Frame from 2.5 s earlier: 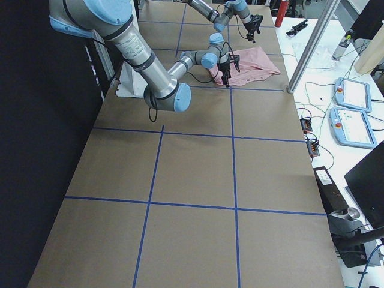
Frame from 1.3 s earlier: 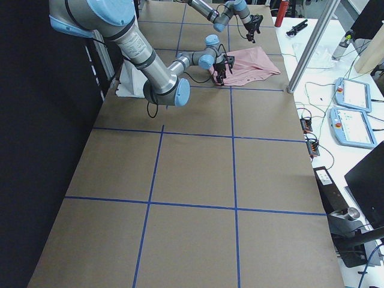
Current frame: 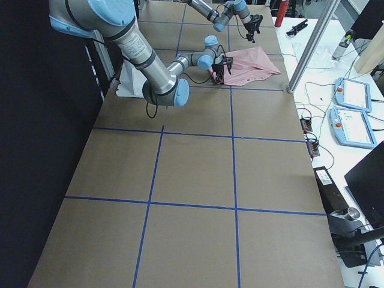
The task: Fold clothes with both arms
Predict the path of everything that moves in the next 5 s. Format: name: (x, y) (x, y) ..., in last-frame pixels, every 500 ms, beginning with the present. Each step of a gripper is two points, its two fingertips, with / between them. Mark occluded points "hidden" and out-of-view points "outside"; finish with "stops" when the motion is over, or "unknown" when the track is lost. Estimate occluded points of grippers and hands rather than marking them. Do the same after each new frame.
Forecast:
pink cloth: (246, 67) (242, 71) (233, 76) (221, 82) (218, 83) (215, 84) stops
robot's left gripper: (258, 35)/(253, 44) (258, 35)/(253, 44) (258, 35)/(253, 44) (256, 38)/(251, 46) (254, 41)/(249, 48) (253, 41)/(248, 49) stops
robot's right gripper: (222, 83)/(222, 84) (221, 84)/(221, 84) (208, 90)/(208, 90) (189, 88)/(189, 88) (184, 89)/(183, 91) (184, 85)/(184, 94) (185, 86)/(188, 91) (183, 89)/(186, 93) (183, 91)/(184, 92) (184, 91)/(184, 91) (180, 96)/(180, 96)

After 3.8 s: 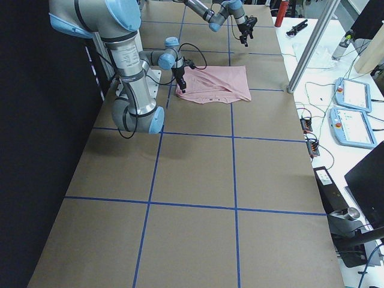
robot's left gripper: (251, 40)/(246, 48) (251, 40)/(246, 48) (250, 40)/(245, 48) (250, 40)/(245, 48) (250, 41)/(245, 48) (241, 43)/(238, 49) (210, 48)/(209, 52) (188, 58)/(189, 62) (180, 65)/(180, 69) (178, 67)/(178, 71) (177, 67)/(177, 71)
robot's right gripper: (182, 90)/(184, 93) (184, 91)/(184, 91) (183, 94)/(183, 94) (177, 98)/(177, 98) (177, 91)/(178, 96) (186, 85)/(188, 95) (195, 84)/(192, 96) stops

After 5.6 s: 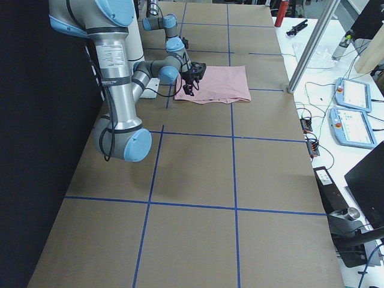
robot's right gripper: (198, 83)/(193, 96) (197, 84)/(193, 96) (195, 85)/(189, 95) (192, 88)/(185, 95) (187, 90)/(181, 96) (183, 91)/(177, 96) (182, 92)/(176, 97) (181, 93)/(176, 98) (181, 94)/(176, 98) (180, 96)/(179, 97) (180, 93)/(180, 94)

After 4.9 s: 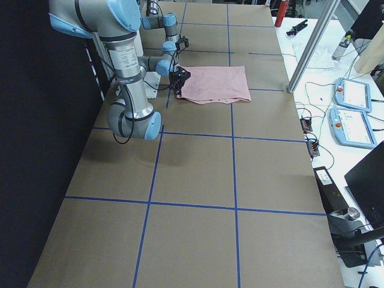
pink cloth: (214, 85) (214, 84) (212, 84) (207, 84) (203, 84) (203, 84) (208, 84) (212, 83) stops
robot's left gripper: (178, 69)/(178, 69) (178, 68)/(178, 68) (177, 59)/(177, 59) (170, 43)/(170, 43) (179, 49)/(179, 49) (192, 55)/(192, 55) (212, 56)/(212, 56) (235, 48)/(234, 53) (235, 42)/(232, 50) (229, 29)/(223, 36) outside/(228, 6)
robot's right gripper: (180, 94)/(180, 94) (180, 91)/(180, 91) (179, 84)/(178, 84) (173, 73)/(173, 73) (178, 75)/(177, 76) (193, 78)/(193, 79) (216, 84)/(215, 85) (239, 85)/(235, 91) (240, 84)/(235, 93) (237, 101)/(237, 112) (235, 150)/(240, 165)

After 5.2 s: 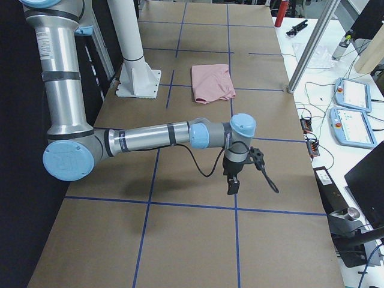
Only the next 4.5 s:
robot's left gripper: outside/(226, 1) outside stops
robot's right gripper: (226, 175)/(230, 193) (206, 196)/(207, 217) (204, 197)/(204, 219) stops

